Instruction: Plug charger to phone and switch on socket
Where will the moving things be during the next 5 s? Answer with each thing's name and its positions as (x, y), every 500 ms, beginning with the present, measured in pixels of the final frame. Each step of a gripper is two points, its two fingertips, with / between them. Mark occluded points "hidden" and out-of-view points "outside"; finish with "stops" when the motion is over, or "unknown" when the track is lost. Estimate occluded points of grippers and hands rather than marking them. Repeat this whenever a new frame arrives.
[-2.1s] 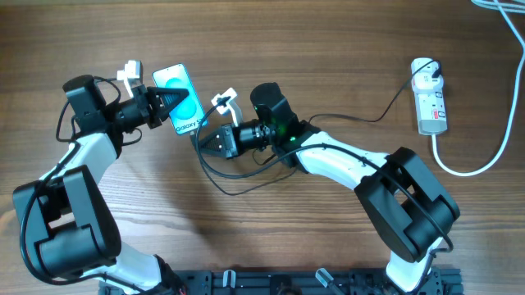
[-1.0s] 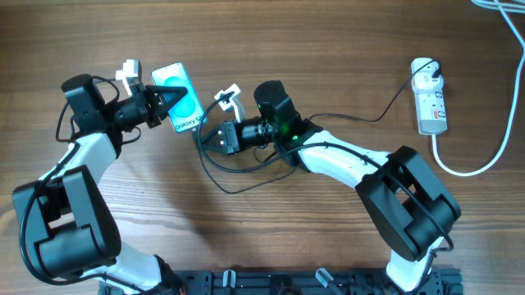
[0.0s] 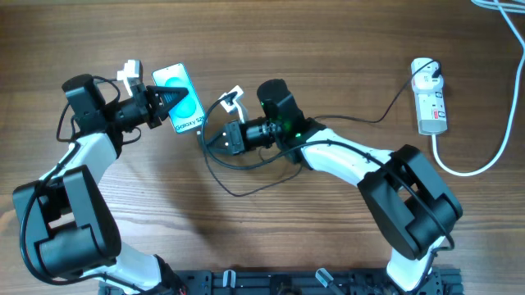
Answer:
black charger cable: (310, 136) (337, 141) (348, 143) (343, 142) (328, 138) (314, 135) stops
robot's right gripper: (203, 147)/(203, 147) (277, 153)/(277, 153) (289, 155)/(293, 155) (289, 154)/(294, 154) (233, 149)/(233, 149) (200, 148)/(200, 148) (198, 144)/(198, 144) (198, 144)/(198, 144) (199, 142)/(199, 142) (198, 140)/(198, 140) (198, 137)/(198, 137)

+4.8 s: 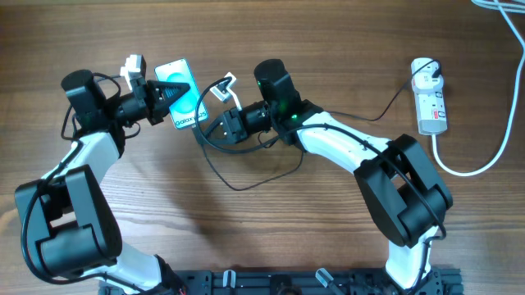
blue-screen Galaxy phone: (181, 93) (180, 91) (178, 87) (178, 84) (192, 95) (205, 101) (208, 102) (208, 102) (224, 106) (254, 113) (261, 120)
black charger cable: (312, 133) (311, 131) (310, 129) (310, 126) (315, 133) (318, 139) (319, 140) (319, 140) (322, 141) (327, 142) (329, 145)
robot's left gripper: (189, 89)/(189, 88) (187, 87)/(187, 86) (187, 82)/(187, 82) (187, 80)/(187, 80) (210, 96)/(210, 96) (216, 98)/(216, 98) (216, 98)/(216, 98) (216, 98)/(216, 98) (217, 99)/(215, 93) (213, 93)/(216, 84) (212, 93)/(215, 84)
robot's right gripper: (199, 140)/(199, 140) (197, 135)/(197, 135) (196, 129)/(196, 129) (191, 117)/(196, 116) (224, 117)/(226, 114) (208, 126)/(209, 125) (210, 118)/(213, 118) (212, 119)/(212, 119) (226, 119)/(226, 119) (257, 126)/(258, 126) (264, 137)/(264, 137)

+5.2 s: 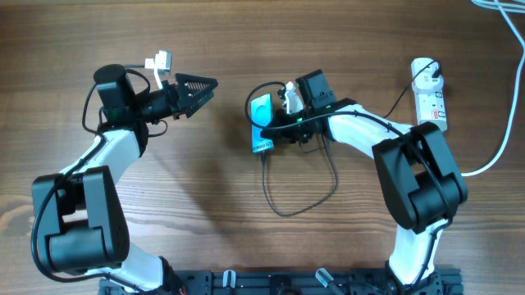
robot's right gripper: (263, 135)/(264, 135) (259, 132)/(262, 133) (259, 131)/(265, 132) (255, 129)/(266, 131) (249, 126)/(267, 129) (245, 124)/(269, 127) (247, 123)/(269, 127) (276, 108)/(315, 107) (400, 33)/(441, 47) (482, 66)/(509, 99) (449, 102)/(471, 133)

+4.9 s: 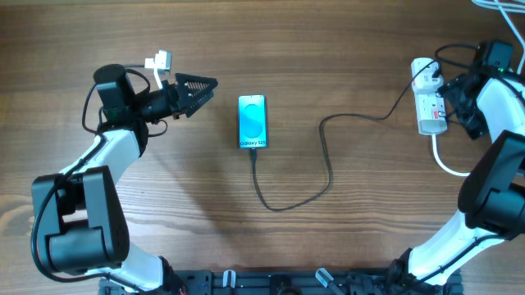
robot's right gripper: (452, 99)/(475, 129) (450, 95)/(473, 125) (442, 98)/(466, 126) (437, 78)/(465, 104) (428, 78)/(457, 102) (427, 77)/(457, 100) (429, 74)/(460, 96) (426, 89)/(458, 112) (441, 100)/(475, 124) (445, 100)/(472, 126) (445, 90)/(469, 118)

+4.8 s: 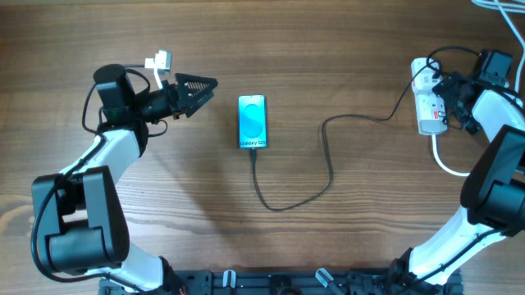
robot's right gripper: (445, 91)/(470, 118) (443, 95)/(466, 124) (447, 94)/(471, 122) (443, 95)/(468, 122) (441, 95)/(467, 120) (439, 94)/(465, 117) (431, 100)/(462, 123) (434, 94)/(466, 116) stops

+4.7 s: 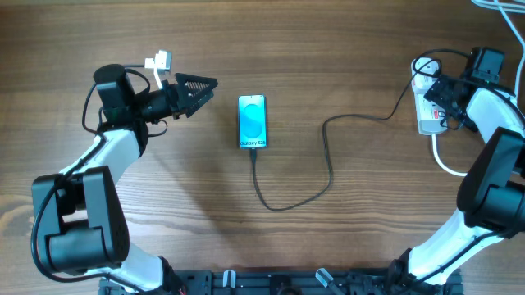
robot's right gripper: (436, 94)/(468, 116) (436, 94)/(468, 116) (436, 94)/(468, 115) (446, 76)/(479, 99) (481, 41)/(519, 69) (491, 44)/outside (418, 127)/(454, 148) (396, 188)/(431, 209) (384, 168)/(419, 180) (380, 169)/(417, 178) (369, 156)/(410, 153)

